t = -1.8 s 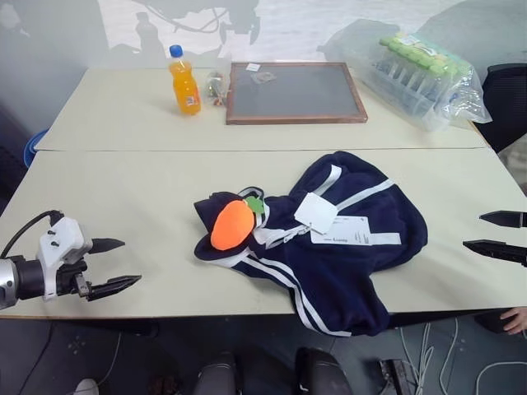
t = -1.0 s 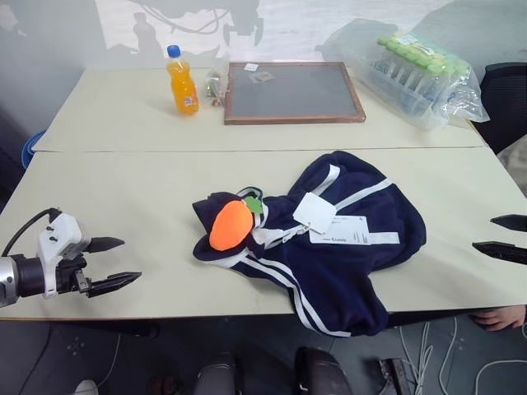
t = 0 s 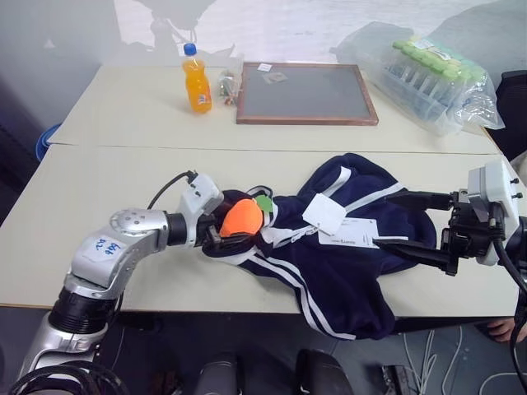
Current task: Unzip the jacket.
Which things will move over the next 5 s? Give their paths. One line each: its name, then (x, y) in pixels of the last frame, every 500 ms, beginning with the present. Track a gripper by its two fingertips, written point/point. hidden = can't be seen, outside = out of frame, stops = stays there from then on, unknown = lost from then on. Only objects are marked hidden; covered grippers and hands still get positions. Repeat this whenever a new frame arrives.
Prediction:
orange plush carrot: (245, 219) (225, 199) (118, 204) (79, 212) (76, 215) (78, 215) (79, 215) (78, 216) (77, 217) (79, 215) (65, 222)
navy jacket with white stripes: (331, 241) (328, 240) (331, 241) (328, 241) (324, 239) (324, 239) (324, 239) (300, 243) (279, 247) (280, 248) (273, 249)
white paper zipper tags: (339, 224) (337, 223) (340, 224) (336, 223) (333, 222) (333, 221) (333, 221) (311, 233) (292, 243) (292, 244) (285, 243)
left gripper: (244, 207)/(254, 235) (223, 194)/(231, 202) (120, 202)/(124, 205) (87, 211)/(90, 215) (190, 206)/(199, 241) (253, 242)/(253, 280) (266, 256)/(264, 272) (230, 254)/(228, 262) (199, 251)/(196, 263) (208, 210)/(203, 238) (213, 192)/(209, 218)
right gripper: (385, 197)/(372, 240) (376, 196)/(364, 240) (350, 198)/(341, 241) (344, 201)/(337, 243) (387, 210)/(385, 250) (393, 213)/(394, 251) (397, 228)/(397, 242) (381, 252)/(381, 258) (360, 272)/(359, 286) (351, 213)/(354, 247) (332, 179)/(337, 204)

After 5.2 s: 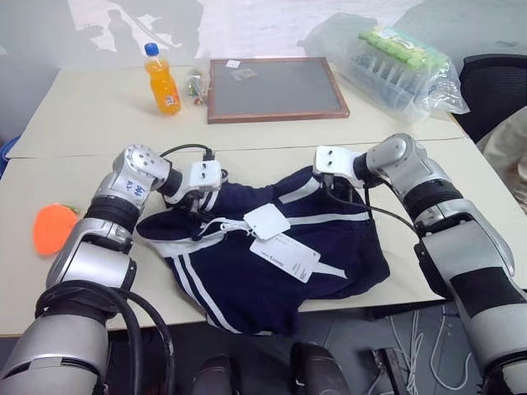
orange plush carrot: (55, 228) (54, 229) (55, 228) (54, 229) (54, 228) (82, 212) stops
navy jacket with white stripes: (267, 249) (265, 248) (269, 237) (272, 235) (273, 235) (288, 231) stops
white paper zipper tags: (279, 243) (278, 240) (280, 231) (284, 226) (285, 228) (296, 225) (296, 225) (298, 216) (298, 216) (318, 230) (338, 221)
left gripper: (212, 197)/(208, 217) (211, 190)/(212, 197) (209, 179)/(207, 184) (219, 176)/(215, 188) (206, 151)/(206, 190) (226, 201)/(222, 238) (225, 198)/(221, 235) (226, 196)/(224, 231) (231, 193)/(231, 229) (249, 167)/(250, 201) (256, 181)/(260, 207)
right gripper: (320, 184)/(324, 198) (318, 184)/(321, 191) (324, 174)/(325, 179) (333, 171)/(338, 179) (342, 154)/(350, 193) (290, 220)/(286, 255) (278, 211)/(278, 242) (293, 186)/(283, 219) (280, 193)/(276, 208) (291, 200)/(288, 206) (312, 199)/(310, 205)

